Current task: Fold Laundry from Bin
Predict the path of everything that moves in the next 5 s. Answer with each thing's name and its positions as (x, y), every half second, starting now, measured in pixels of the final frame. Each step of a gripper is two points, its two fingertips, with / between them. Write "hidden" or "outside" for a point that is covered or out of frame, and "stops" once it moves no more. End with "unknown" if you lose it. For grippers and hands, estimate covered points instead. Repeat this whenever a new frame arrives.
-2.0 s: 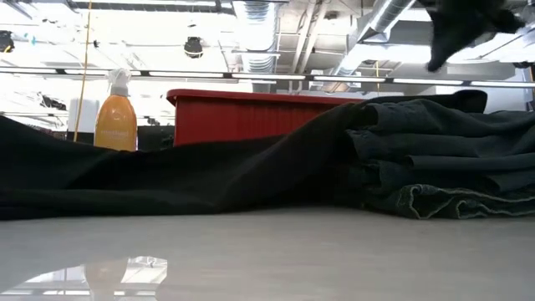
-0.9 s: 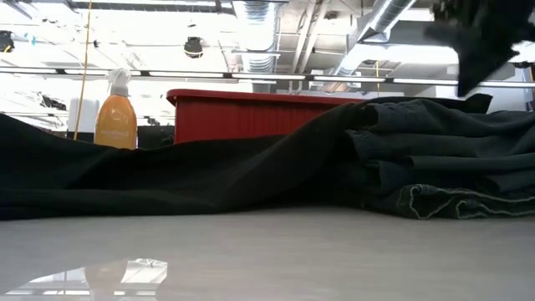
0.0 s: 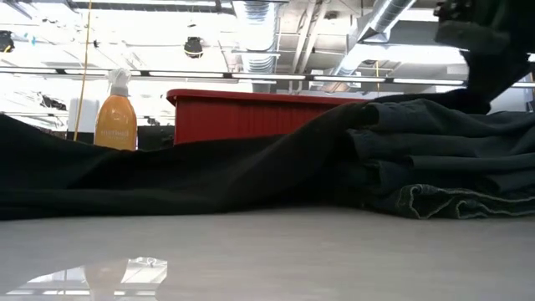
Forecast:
black t-shirt: (209, 167) (205, 172) (213, 177) (213, 177) (213, 177) (210, 179) (186, 152) (163, 125) (163, 125) (176, 113) (222, 96)
robot's right gripper: (468, 110)/(468, 110) (464, 103)/(465, 102) (455, 104)/(456, 104) (445, 97)/(446, 97) (444, 95)/(445, 95) (455, 68)/(455, 67) (476, 45)/(472, 46) (454, 91)/(436, 87) (454, 108)/(436, 105) (453, 95)/(452, 94) (414, 26)/(414, 26)

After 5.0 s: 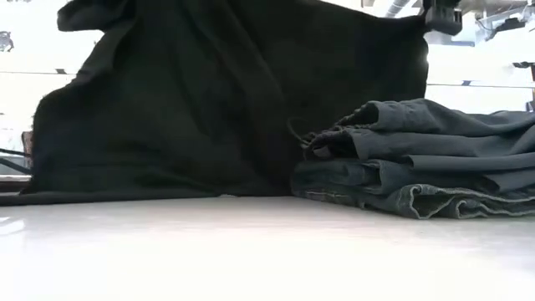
black t-shirt: (222, 96) (224, 91) (202, 101) (213, 124) (232, 140) (244, 173) (274, 203) (280, 209) stops
robot's left gripper: outside outside outside outside outside outside outside (27, 138)/(27, 133) (91, 136)/(94, 135) (78, 181)/(78, 184) (71, 187)/(71, 189)
robot's right gripper: (414, 26)/(414, 26) (400, 10)/(400, 10) (451, 30)/(451, 30) outside outside outside (507, 33)/(492, 47) (404, 83)/(412, 88) (410, 111)/(421, 114) (407, 139)/(421, 143) (398, 156)/(409, 160)

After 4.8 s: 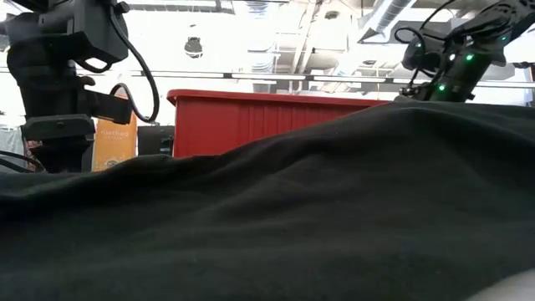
black t-shirt: (280, 209) (280, 209) (278, 206) (270, 196) (265, 180) (263, 165) (264, 164) (267, 179) (269, 193) (272, 205) (275, 206)
robot's left gripper: (73, 185)/(74, 189) (71, 187)/(71, 187) (75, 157)/(75, 157) (83, 96)/(83, 96) (5, 62)/(5, 62) outside outside outside outside outside outside
robot's right gripper: (402, 152)/(415, 156) (400, 154)/(400, 154) (411, 108)/(412, 108) (417, 80)/(417, 81) (463, 63)/(463, 64) (490, 46)/(490, 48) outside outside (475, 43)/(466, 66) (472, 23)/(462, 47) outside/(512, 16)

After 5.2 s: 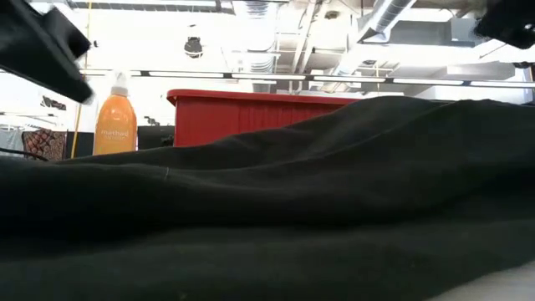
black t-shirt: (276, 207) (276, 207) (275, 211) (267, 215) (263, 217) (261, 216) (257, 216) (244, 218) (230, 215) (221, 208) (222, 202)
robot's left gripper: (102, 70)/(89, 59) (215, 113)/(217, 105) (214, 202)/(216, 200) (185, 224)/(185, 225) (166, 229)/(164, 234) (172, 224)/(170, 230) (167, 221)/(166, 226) (161, 224)/(159, 227) (183, 221)/(182, 225) (172, 96)/(166, 84) outside
robot's right gripper: outside/(481, 26) (406, 93)/(409, 100) (426, 138)/(429, 140) (409, 179)/(415, 179) (385, 141)/(391, 142) (390, 99)/(394, 102) (460, 156)/(455, 158) outside outside (420, 38)/(415, 53) (411, 123)/(407, 131)

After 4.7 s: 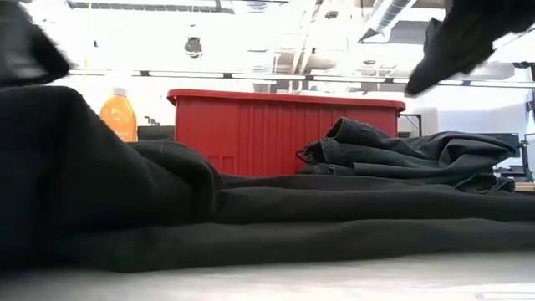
black t-shirt: (217, 205) (225, 200) (245, 208) (257, 212) (255, 207) stops
robot's left gripper: (41, 47)/(12, 18) outside (45, 198)/(42, 199) (58, 162)/(55, 164) (71, 110)/(69, 108) outside (12, 124)/outside (16, 141)/outside (2, 147)/(2, 147) outside outside
robot's right gripper: (414, 69)/(409, 81) (442, 174)/(437, 177) outside outside outside/(521, 6) outside outside outside outside outside outside

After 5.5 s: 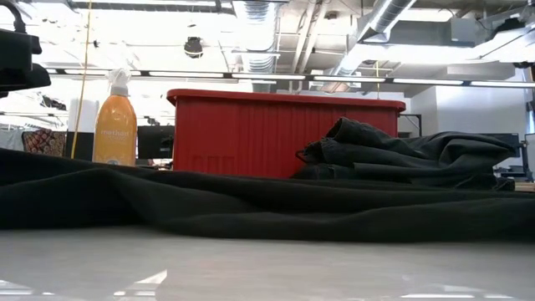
black t-shirt: (253, 204) (277, 190) (280, 193) (280, 191) (279, 192) (276, 195) (276, 195) (274, 196) stops

